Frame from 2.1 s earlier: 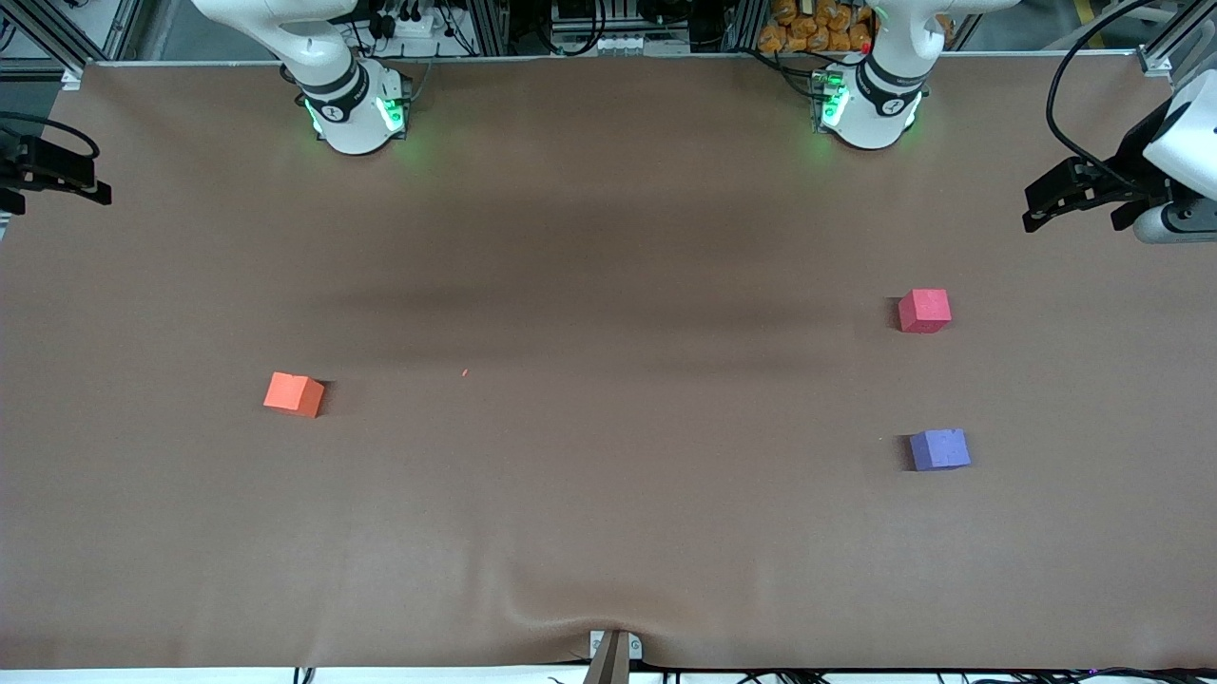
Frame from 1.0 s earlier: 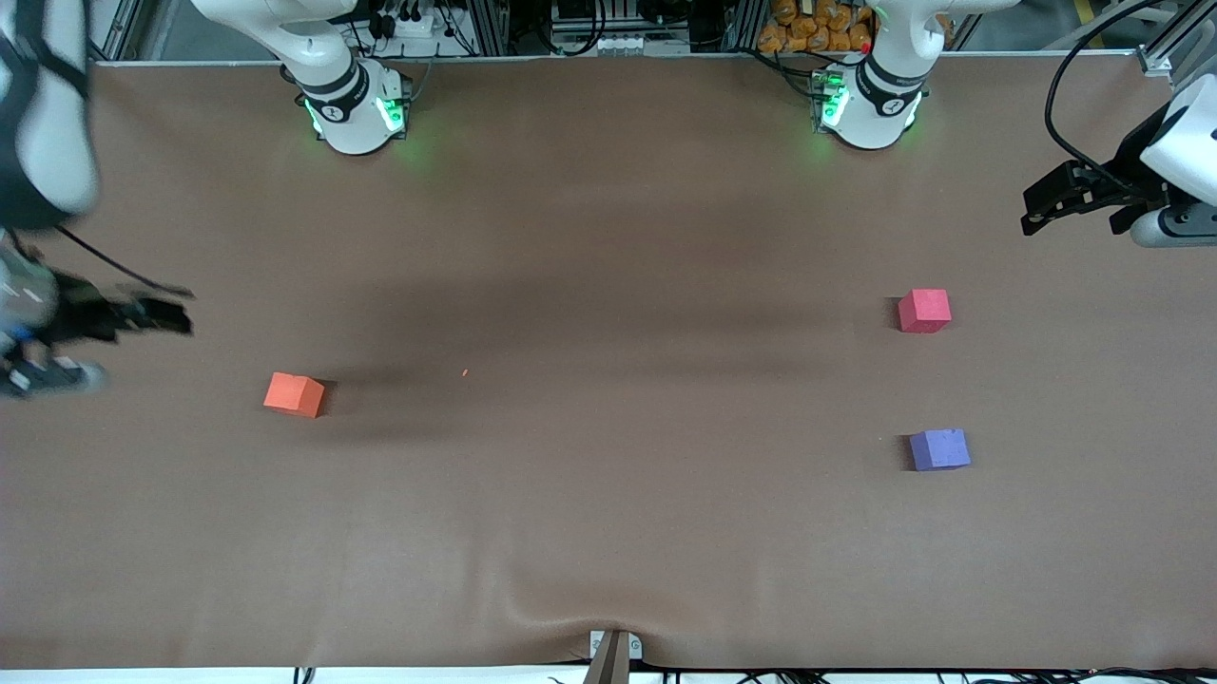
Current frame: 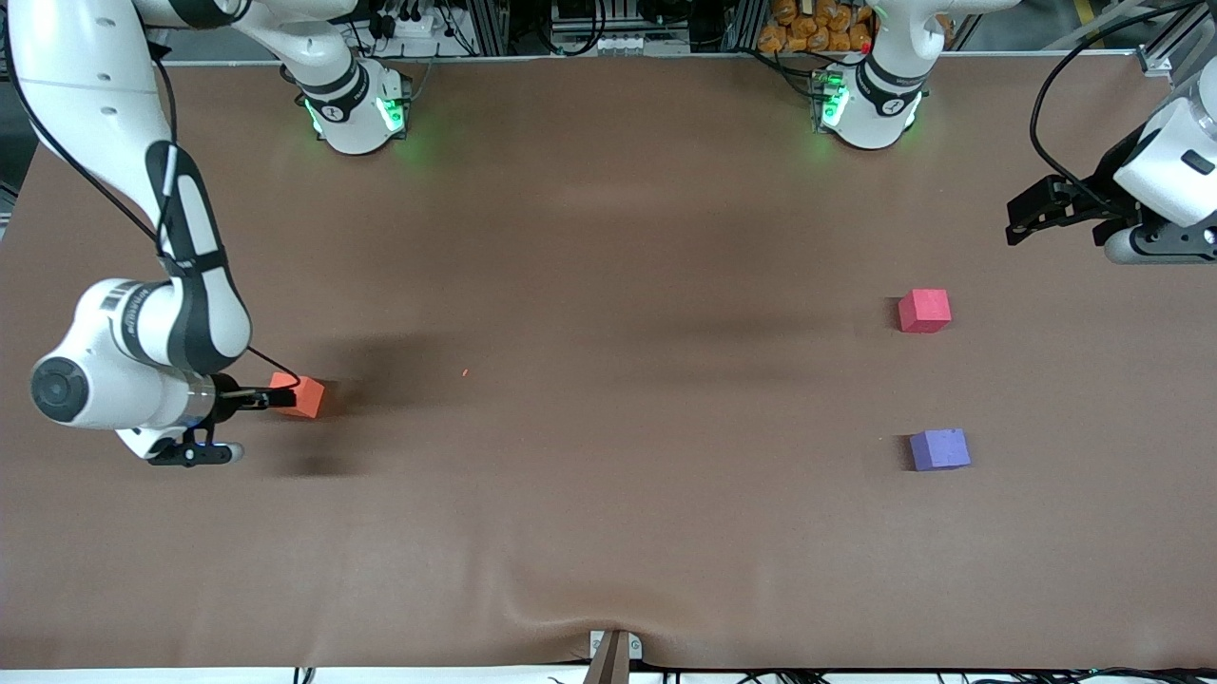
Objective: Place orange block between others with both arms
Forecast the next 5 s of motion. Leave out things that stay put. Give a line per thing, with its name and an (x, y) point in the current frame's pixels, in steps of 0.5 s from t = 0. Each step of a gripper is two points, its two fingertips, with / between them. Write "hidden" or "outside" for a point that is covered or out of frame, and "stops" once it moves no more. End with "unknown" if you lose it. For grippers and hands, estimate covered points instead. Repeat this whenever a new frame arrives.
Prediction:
orange block: (293, 395) (293, 395) (293, 395) (335, 403) (440, 396) (545, 367) (588, 354) (615, 346) stops
robot's left gripper: (1011, 240)/(1091, 239) (1002, 243)/(1082, 243) (1002, 243)/(1081, 244) (1000, 243)/(1079, 244) (995, 243)/(1075, 245) (997, 247)/(1076, 249) (999, 248)/(1079, 250) (1003, 249)/(1083, 250) (1010, 249)/(1090, 249) (950, 270)/(1028, 276) (715, 329)/(776, 341)
robot's right gripper: (241, 402)/(290, 400) (253, 401)/(301, 401) (269, 399)/(305, 399) (287, 420)/(315, 419) (434, 400)/(464, 394) (547, 371)/(574, 367) (594, 349)/(621, 348) (598, 349)/(635, 348) (592, 356)/(640, 354) (463, 330)/(522, 324) (248, 268)/(321, 267)

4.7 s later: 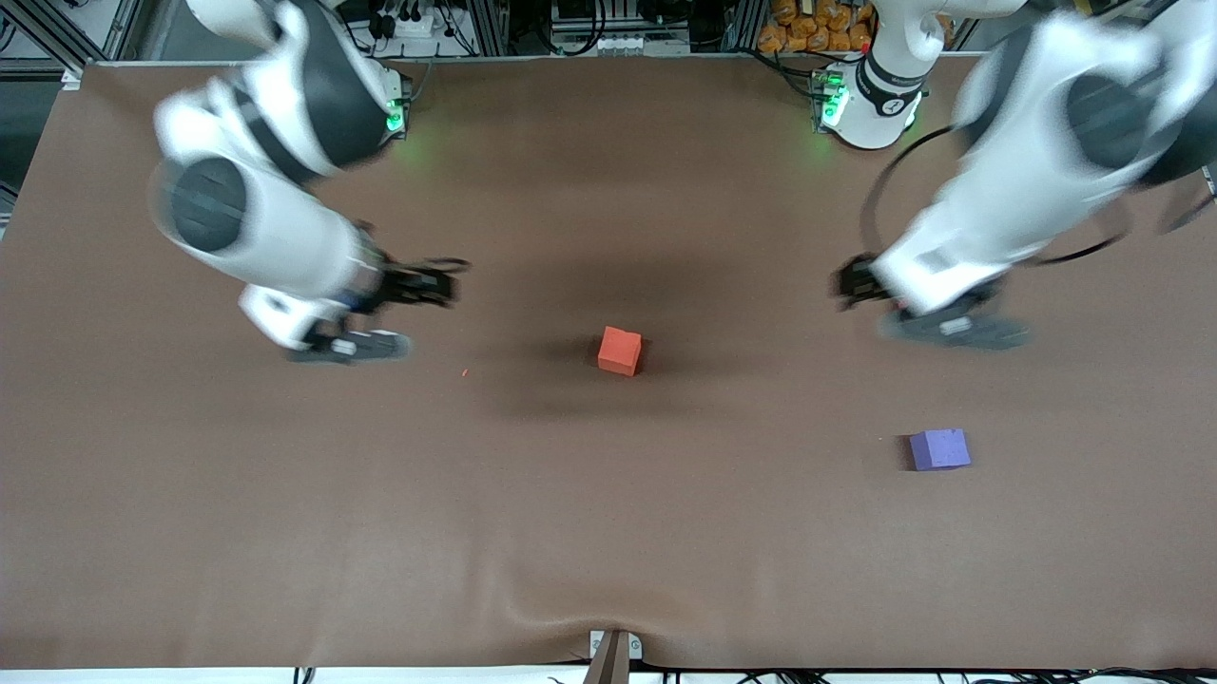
orange block: (620, 350) (620, 350) (620, 350) (620, 350) (622, 351) (715, 382) (881, 385) (933, 386) stops
robot's left gripper: (853, 303)/(925, 311) (661, 338)/(719, 350) (605, 352)/(657, 364) (592, 349)/(641, 360) (597, 349)/(634, 357) (687, 385)/(722, 386) (891, 385)/(926, 385) (929, 390)/(960, 392) (924, 392)/(954, 394) stops
robot's right gripper: (382, 305)/(447, 300) (182, 247)/(258, 241) (67, 222)/(145, 216) (39, 222)/(117, 213) (45, 223)/(124, 214) (46, 224)/(124, 214) (48, 224)/(126, 215) (49, 225)/(127, 215) (51, 225)/(129, 215) (58, 226)/(136, 215) (67, 228)/(145, 215)

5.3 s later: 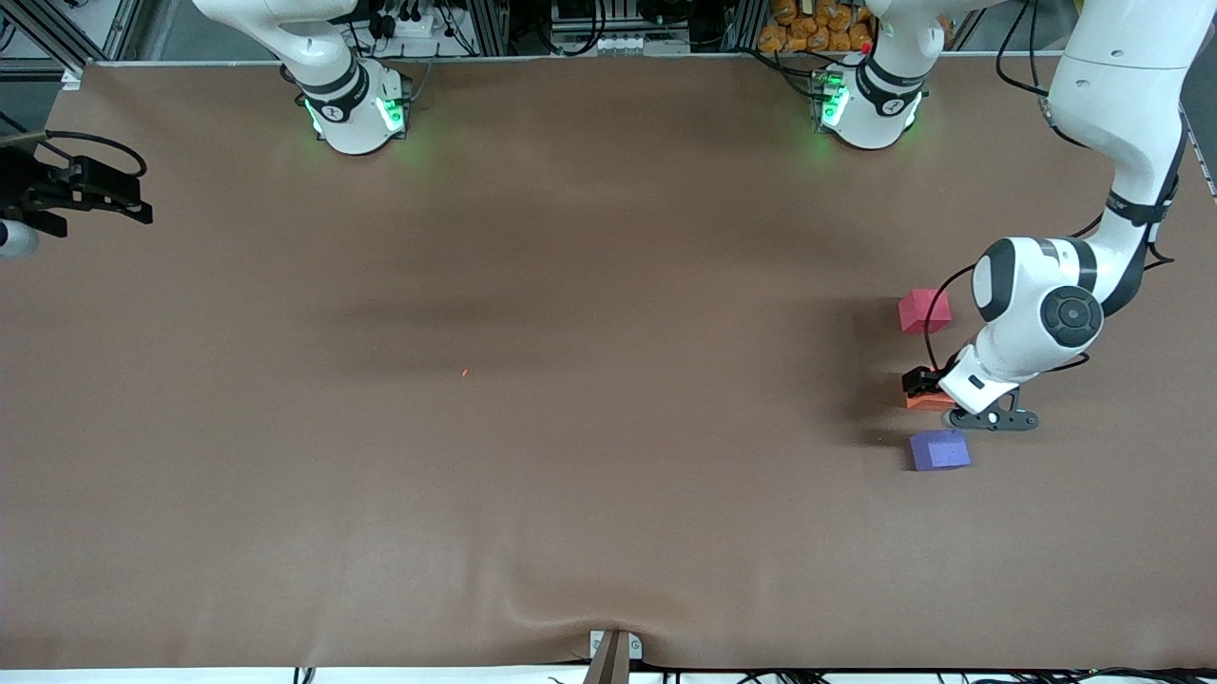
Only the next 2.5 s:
robot's left gripper: (912, 394)/(959, 396) (948, 384)/(1008, 386) (1001, 368)/(1074, 368) (1011, 333)/(1092, 334) (1016, 265)/(1102, 267) unknown
robot's right gripper: (69, 228)/(147, 215) (67, 229)/(146, 216) (53, 211)/(133, 198) (58, 194)/(136, 181) (54, 184)/(132, 172) unknown

